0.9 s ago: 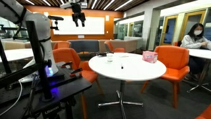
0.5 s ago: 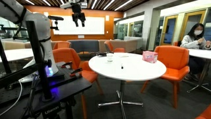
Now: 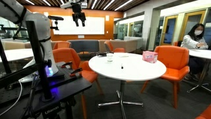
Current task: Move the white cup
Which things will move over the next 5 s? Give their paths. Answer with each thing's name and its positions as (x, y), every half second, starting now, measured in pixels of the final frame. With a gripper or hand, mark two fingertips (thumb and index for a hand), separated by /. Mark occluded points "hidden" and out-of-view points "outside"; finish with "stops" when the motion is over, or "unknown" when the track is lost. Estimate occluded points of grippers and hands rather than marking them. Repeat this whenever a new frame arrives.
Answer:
white paper cup: (110, 58) (110, 58) (110, 58) (110, 58) (110, 58) (110, 58) (108, 57) (106, 56) (99, 57) (101, 57) (104, 58)
human hand on the left: (202, 44)/(204, 45) (202, 37)/(204, 36) (206, 37)/(209, 37) (207, 37)/(209, 37) (204, 42)/(206, 43) (205, 45)/(208, 46) (204, 44)/(207, 44) (203, 37)/(205, 35) (207, 36)/(208, 35) (209, 38)/(210, 37) (208, 36)/(209, 35)
human hand on the right: (203, 43)/(201, 44) (203, 37)/(204, 36) (208, 38)/(209, 37) (209, 38)/(210, 37) (205, 41)/(204, 41) (207, 45)/(210, 46) (206, 45)/(207, 46) (202, 43)/(201, 44) (208, 35)/(209, 34) outside (209, 36)/(210, 35)
gripper: (84, 26)/(78, 26) (97, 28)/(92, 28) (111, 38)/(106, 37) (115, 50)/(111, 47) (114, 55)/(110, 52) (112, 58)/(109, 56) (111, 57)/(111, 57) (109, 55)/(108, 55) (102, 56)/(102, 56) (103, 57)/(103, 56) (107, 57)/(107, 57)

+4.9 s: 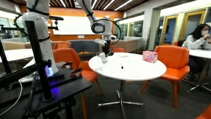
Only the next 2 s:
white paper cup: (104, 58) (109, 59) (110, 62) (111, 63) (111, 63)
human hand on the left: (207, 35)/(209, 34) (209, 40)/(210, 40) (209, 47)/(210, 49) (209, 49)/(210, 50) (209, 49)/(210, 50)
gripper: (107, 57)/(106, 57) (112, 58)/(112, 58) (113, 61)/(113, 61) (113, 63)/(113, 63) (115, 57)/(112, 55)

